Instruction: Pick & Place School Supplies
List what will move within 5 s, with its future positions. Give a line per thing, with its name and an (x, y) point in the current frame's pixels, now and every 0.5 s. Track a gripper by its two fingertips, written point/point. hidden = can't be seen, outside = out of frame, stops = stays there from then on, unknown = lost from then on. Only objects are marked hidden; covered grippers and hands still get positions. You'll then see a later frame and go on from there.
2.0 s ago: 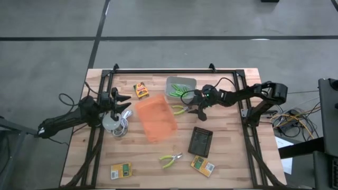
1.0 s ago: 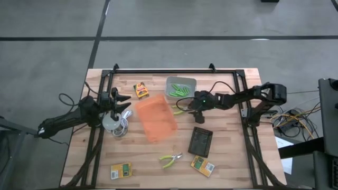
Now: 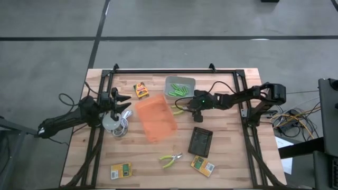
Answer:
green-handled pliers: (181, 109) (180, 109) (180, 109) (179, 108) (178, 108) (178, 106) (177, 103) (175, 110) stops
robot's right gripper: (187, 111)/(187, 105) (188, 113)/(188, 106) (188, 112)/(188, 108) (188, 111)/(188, 109) (188, 111)/(188, 109) (187, 109)/(187, 107) (188, 106)/(188, 104) (191, 103)/(191, 102) (189, 105)/(190, 103) (181, 110)/(181, 106) (177, 114)/(177, 109)

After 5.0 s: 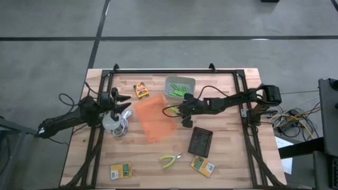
green-handled pliers: (175, 110) (175, 110) (175, 110) (175, 110) (175, 110) (175, 110) (175, 110) (178, 110) (185, 109) (192, 109) (189, 114)
robot's right gripper: (177, 114)/(177, 109) (176, 113)/(176, 109) (176, 112)/(176, 108) (174, 112)/(174, 108) (174, 112)/(174, 108) (173, 113)/(173, 109) (174, 112)/(174, 110) (173, 111)/(174, 109) (175, 107)/(175, 105) (192, 107)/(192, 105) (193, 119)/(192, 117)

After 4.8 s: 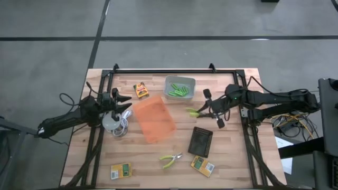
green-handled pliers: (195, 112) (179, 116) (166, 119) (163, 122) (163, 124) (166, 124) (170, 125) stops
orange plastic tray: (154, 119) (154, 119) (154, 119) (154, 119) (156, 119) (159, 118) (163, 117) stops
robot's right gripper: (196, 117)/(195, 114) (181, 119)/(180, 117) (167, 123)/(166, 121) (164, 130)/(163, 129) (164, 126)/(163, 125) (171, 128)/(170, 127) (170, 127)/(169, 124) (160, 121)/(159, 117) (173, 127)/(170, 122) (185, 134)/(183, 128) (178, 143)/(177, 138)

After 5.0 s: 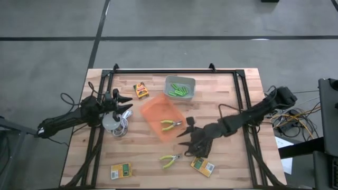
robot's right gripper: (178, 143)/(177, 138) (182, 156)/(181, 150) (187, 164)/(185, 158) (181, 170)/(179, 164) (174, 172)/(173, 166) (170, 172)/(168, 166) (170, 169)/(168, 163) (169, 169)/(167, 163) (169, 166)/(167, 161) (169, 165)/(168, 164) (165, 166)/(164, 165)

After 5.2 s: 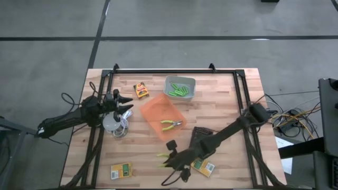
green-handled pliers: (167, 160) (171, 135) (170, 116) (167, 111) (166, 112) (165, 115) stops
robot's right gripper: (164, 165)/(164, 164) (168, 142)/(168, 140) (168, 122)/(168, 121) (161, 117)/(161, 116) (160, 118)/(160, 116) (160, 119)/(160, 116) (157, 108)/(157, 104) (179, 106)/(178, 101) (201, 103)/(201, 98) (213, 108)/(212, 104) (220, 128)/(218, 124)

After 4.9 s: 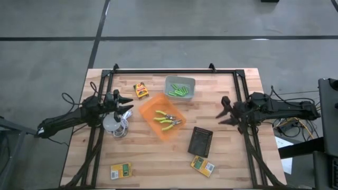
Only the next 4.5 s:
robot's right gripper: (218, 123)/(215, 119) (222, 141)/(219, 137) (206, 139)/(205, 135) (197, 140)/(197, 136) (194, 133)/(195, 129) (204, 139)/(203, 135) (207, 147)/(207, 141) (208, 164)/(206, 157) (206, 172)/(204, 165) (205, 175)/(203, 168)

